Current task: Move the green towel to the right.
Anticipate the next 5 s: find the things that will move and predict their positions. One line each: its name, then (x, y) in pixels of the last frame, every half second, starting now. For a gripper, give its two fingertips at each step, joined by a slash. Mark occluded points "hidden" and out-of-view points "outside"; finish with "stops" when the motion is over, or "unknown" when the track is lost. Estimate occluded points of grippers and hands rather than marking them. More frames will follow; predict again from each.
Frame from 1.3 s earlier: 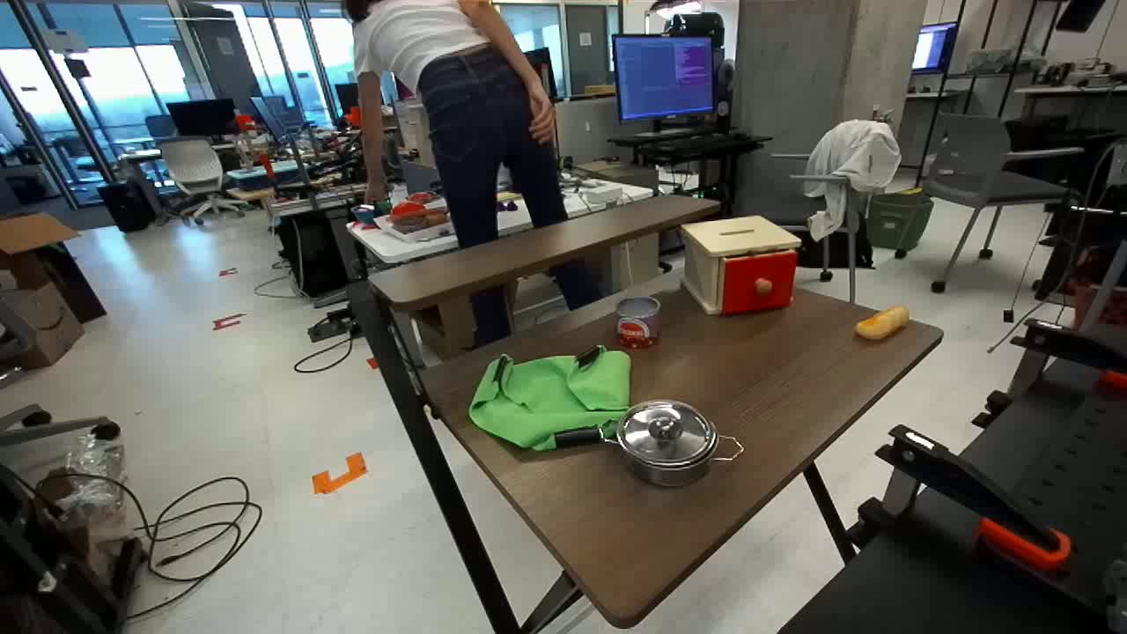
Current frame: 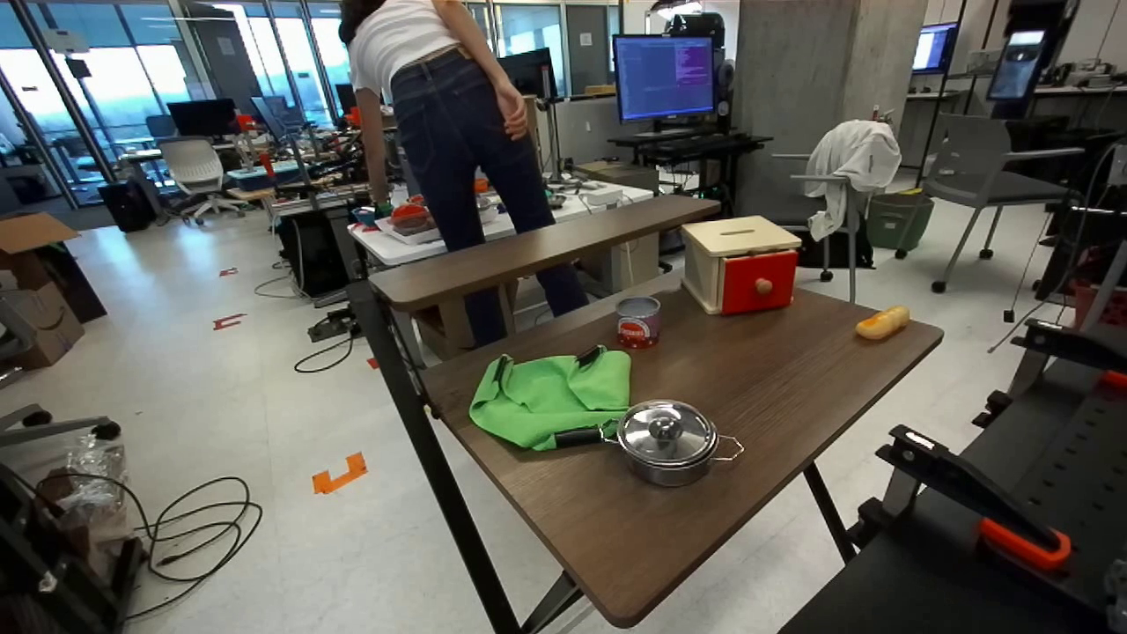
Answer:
green towel: (548, 398) (548, 398) (548, 398) (548, 398) (548, 398) (548, 399) (549, 400) (559, 398) (604, 390) (665, 381) (695, 377)
steel pot lid: (666, 432) (666, 432) (666, 432) (666, 432) (666, 432) (666, 432) (666, 432) (666, 432) (667, 433) (679, 429) (692, 416)
gripper: (1009, 120)/(1008, 104) (892, 227)/(870, 241) (769, 277)/(728, 308) (695, 319)/(647, 351) (641, 344)/(591, 377) (610, 370)/(559, 404) (604, 388)/(554, 423) (612, 388)/(565, 423) (656, 382)/(613, 418) (709, 375)/(670, 411) (761, 362)/(724, 397)

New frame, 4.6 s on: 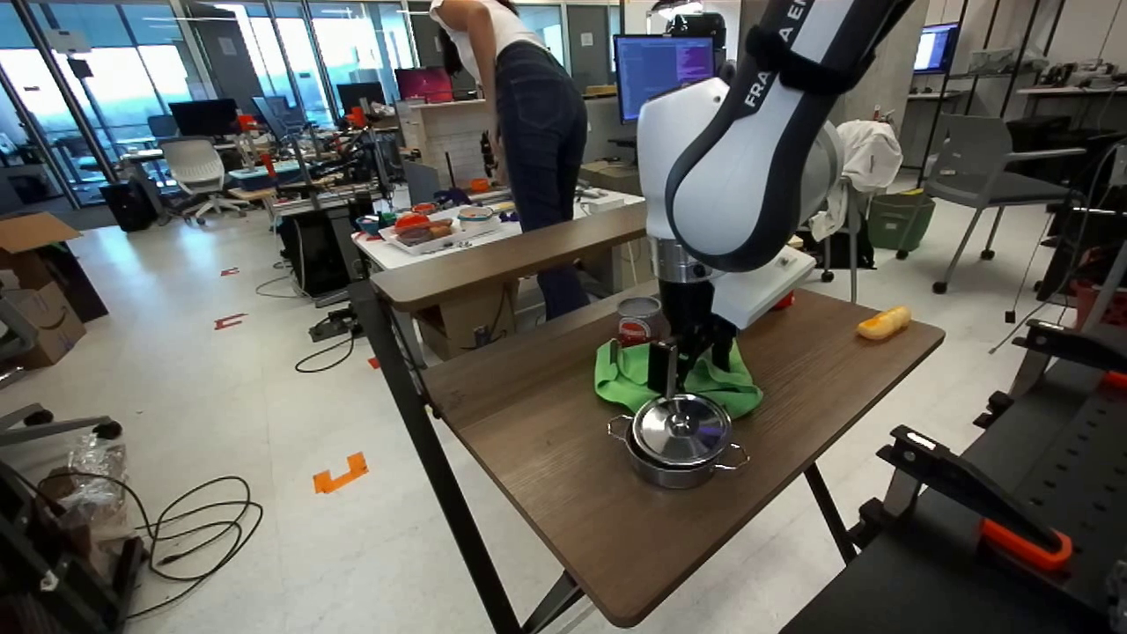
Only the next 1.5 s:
green towel: (678, 379) (699, 376) (721, 374) (738, 372)
steel pot lid: (681, 428) (694, 413) (707, 399) (717, 387)
gripper: (719, 372)/(682, 408) (768, 361)/(731, 396) (781, 355)/(744, 389) (772, 327)/(733, 359)

